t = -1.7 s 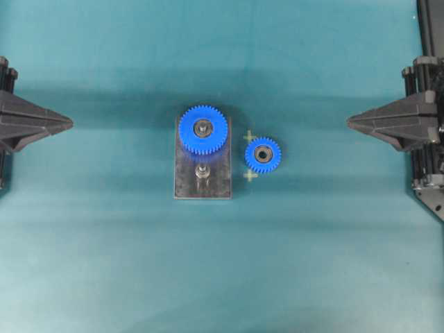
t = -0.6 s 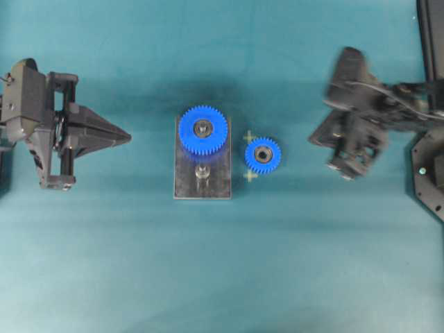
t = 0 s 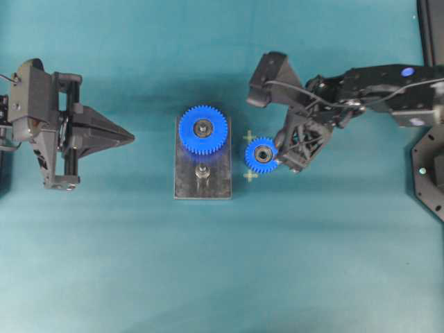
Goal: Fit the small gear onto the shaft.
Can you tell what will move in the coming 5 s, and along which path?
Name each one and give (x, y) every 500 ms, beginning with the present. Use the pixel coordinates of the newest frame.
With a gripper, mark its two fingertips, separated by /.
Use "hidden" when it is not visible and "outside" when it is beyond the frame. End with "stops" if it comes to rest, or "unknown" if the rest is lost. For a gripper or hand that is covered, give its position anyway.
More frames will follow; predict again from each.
small blue gear: (263, 155) (263, 155) (263, 155) (255, 156) (236, 160) (216, 164) (202, 167) stops
right gripper: (275, 138)/(273, 144) (271, 141)/(268, 149) (267, 144)/(263, 155) (257, 148)/(252, 160) (238, 152)/(233, 164) (219, 156)/(214, 168) (205, 160)/(200, 171) (205, 159)/(200, 171) (206, 158)/(200, 170) (201, 157)/(196, 168) (198, 156)/(193, 167)

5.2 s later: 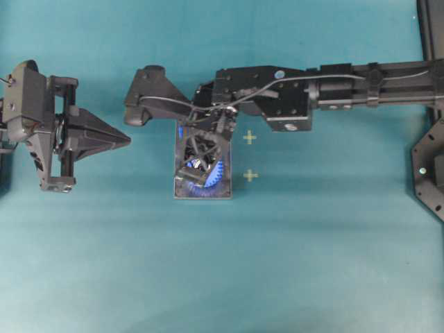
right gripper: (198, 155)/(193, 166) (211, 151)/(209, 157) (208, 160)/(205, 165) (205, 162)/(202, 167) (223, 177)/(221, 182) (202, 159)/(199, 164) (206, 158)/(204, 164) (212, 160)/(209, 166) (222, 173)/(220, 178) (231, 172)/(229, 176) (240, 152)/(239, 154)

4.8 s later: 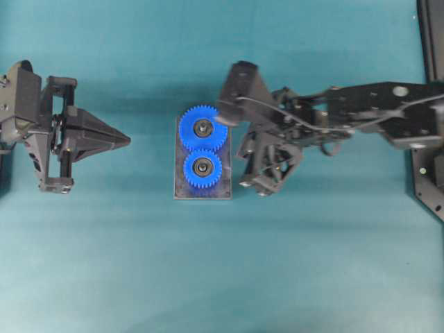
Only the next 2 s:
right gripper: (237, 153)/(236, 156) (246, 148)/(245, 151) (255, 142)/(255, 145) (257, 145)/(257, 148) (259, 149)/(259, 151)

